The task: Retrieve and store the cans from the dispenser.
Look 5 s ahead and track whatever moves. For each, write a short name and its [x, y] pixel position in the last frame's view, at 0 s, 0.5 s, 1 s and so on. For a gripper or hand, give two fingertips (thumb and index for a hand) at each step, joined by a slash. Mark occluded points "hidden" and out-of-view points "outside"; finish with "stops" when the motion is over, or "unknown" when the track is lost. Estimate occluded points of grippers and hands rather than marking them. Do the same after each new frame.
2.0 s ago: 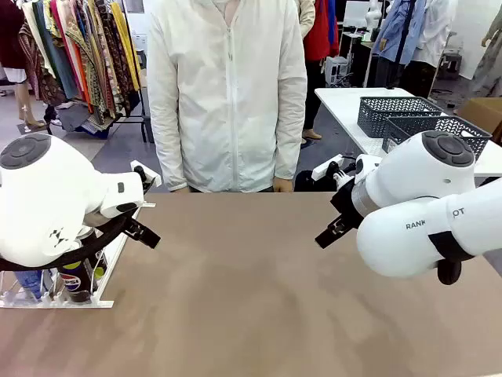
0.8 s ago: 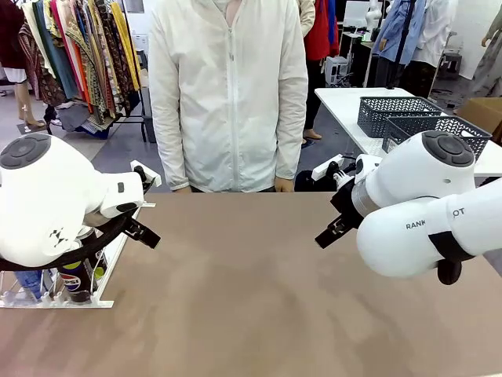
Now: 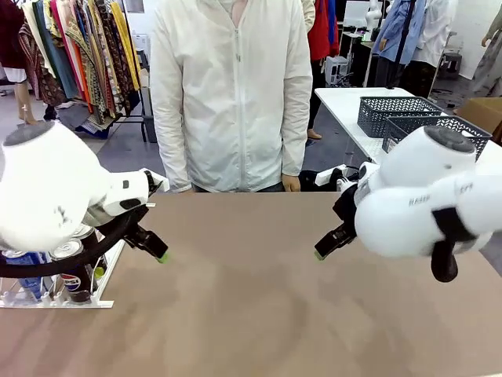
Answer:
dark gray plastic basket: [435, 141] [435, 141] [435, 141] [437, 142] [401, 186] [366, 229] [359, 240] stops
hand on the left: [194, 203]/[188, 211] [244, 201]/[238, 209] [376, 168]/[374, 176] [424, 141]/[427, 149] [370, 159]/[369, 175] [316, 176]/[312, 201] [276, 178]/[275, 199] [232, 191]/[227, 200] outside outside outside
hand on the right: [285, 189]/[291, 198] [329, 182]/[335, 189] [380, 121]/[384, 128] [388, 116]/[393, 123] [380, 147]/[389, 154] [373, 178]/[385, 185] [358, 179]/[367, 188] [304, 185]/[309, 194] outside outside outside
robot's left gripper: [165, 259]/[140, 244] [111, 174]/[97, 188] outside outside outside outside outside outside [10, 245]/outside [32, 251]/outside [46, 251]/outside
robot's right gripper: [347, 244]/[319, 256] [390, 197]/[379, 179] outside outside stops

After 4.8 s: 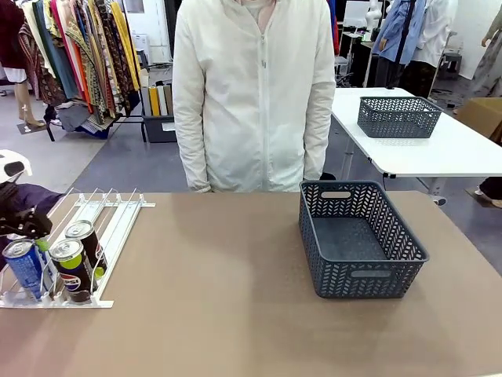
blue Pocari Sweat can: [27, 270] [27, 270] [27, 270] [28, 269] [13, 228] [2, 194] [6, 197] [147, 221] [226, 264] [234, 272] [232, 273]
blue Pocari Sweat can: [33, 253] [33, 253] [33, 253] [33, 253] [21, 271] stops
hand on the left: outside [237, 200]/[231, 209] [247, 198]/[242, 207] [241, 200]/[235, 209] [230, 200]/[224, 209] [224, 200]/[217, 209] [226, 203]/[220, 211] [225, 203]/[219, 211] outside outside outside
robot's left gripper: [43, 249]/outside [47, 255]/outside [44, 256]/[10, 262] [41, 257]/[13, 261] [21, 221]/outside outside outside [134, 185]/[110, 183] [250, 270]/[231, 260] [245, 266]/[226, 254] [247, 266]/[226, 253]

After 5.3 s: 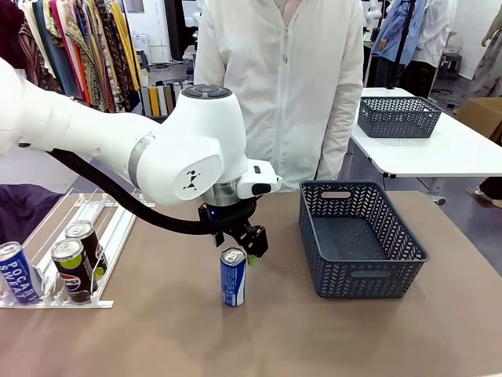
blue Pocari Sweat can: [233, 276] [233, 276] [233, 276] [233, 276] [330, 180] [356, 211] stops
hand on the left: outside outside [278, 193]/[278, 203] [246, 253]/[244, 269] [331, 144]/[327, 164] [376, 193]/[365, 207] [321, 192]/[312, 204] [266, 191]/[260, 201] [247, 196]/[242, 205] [247, 199]/[241, 207] [242, 196]/[235, 205]
robot's left gripper: [252, 260]/[223, 242] [220, 199]/[187, 190] [19, 124]/[8, 151] outside outside outside outside outside outside [13, 240]/outside [26, 260]/outside

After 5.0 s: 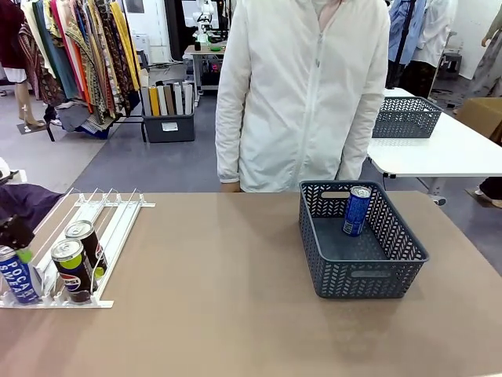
blue Pocari Sweat can: [19, 273] [19, 273] [19, 273] [19, 267] [15, 245] [9, 219] [30, 211] [129, 200] [212, 258] [229, 274] [229, 271]
hand on the left: [242, 196]/[235, 205] [230, 199]/[224, 207] [219, 201]/[213, 210] [220, 203]/[214, 211] outside outside outside outside outside outside outside
robot's left gripper: [26, 260]/outside [31, 266]/outside [28, 266]/[2, 266] [27, 262]/[2, 262] [10, 216]/outside outside [7, 201]/outside [136, 187]/[114, 183] [235, 275]/[218, 263] [236, 271]/[220, 258] [237, 272]/[219, 258]

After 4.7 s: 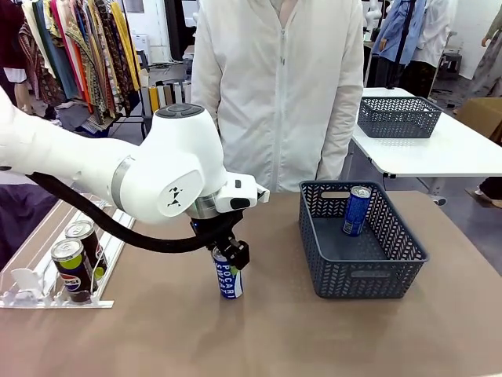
blue Pocari Sweat can: [227, 272] [230, 270] [231, 269] [231, 269] [284, 215] [323, 198] [326, 212] stops
hand on the left: outside outside [244, 181]/[243, 192] [244, 219]/[242, 234] [292, 186]/[286, 202] [336, 173]/[328, 185] [316, 176]/[310, 186] [267, 176]/[261, 184] [245, 186]/[240, 194] [270, 182]/[265, 191] [299, 181]/[295, 203]
hand on the right: outside outside outside [314, 188]/[318, 196] outside outside outside outside outside [376, 176]/[387, 187] [371, 181]/[382, 188]
robot's left gripper: [236, 271]/[220, 259] [239, 270]/[216, 252] [222, 227]/[193, 212] [78, 155]/[63, 172] outside outside outside outside outside [74, 217]/[25, 215] [77, 218]/[29, 213]

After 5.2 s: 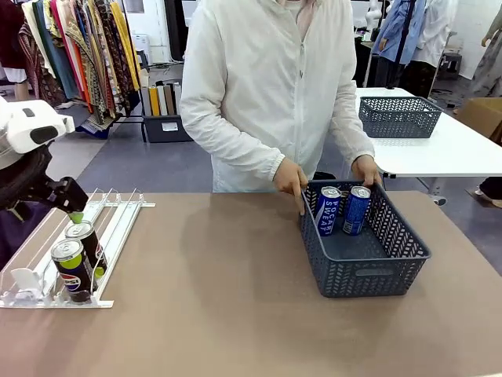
dark gray plastic basket: [362, 239] [417, 182] [424, 147] [433, 141] stops
blue Pocari Sweat can: [356, 210] [390, 163] [395, 138] [405, 133] stops
blue Pocari Sweat can: [327, 211] [377, 168] [401, 145] [411, 137] stops
black and lime Pepsi can: [74, 271] [74, 271] [74, 271] [74, 271] [74, 271] [64, 250] [38, 199] [27, 197] [23, 196] [77, 199] [201, 228]
black and lime Pepsi can: [88, 251] [88, 251] [88, 251] [88, 251] [88, 251] [84, 257] [75, 272] stops
hand on the left: [307, 184]/[303, 214] [358, 152]/[371, 174] [402, 139]/[409, 150] [412, 135]/[413, 149] [307, 179]/[303, 186] [254, 191]/[249, 199] [256, 199]/[251, 207] [261, 202]/[255, 210] [322, 168]/[317, 178] [368, 119]/[367, 127] [384, 104]/[384, 115]
hand on the right: [368, 185]/[380, 189] [381, 143]/[389, 141] [377, 123]/[381, 121] [382, 122]/[391, 113] [346, 167]/[354, 172] [341, 191]/[346, 199] [344, 191]/[349, 199] [333, 190]/[340, 195] [333, 153]/[342, 156] [350, 102]/[358, 101] outside
robot's left gripper: [77, 220]/[29, 215] [75, 250]/[27, 247] [91, 263]/[46, 264] [95, 261]/[52, 263] [90, 262]/[61, 263] [87, 256]/[58, 257] [46, 187]/[12, 186] [18, 178]/outside [17, 179]/outside [73, 187]/[45, 186] [231, 232]/[208, 225]

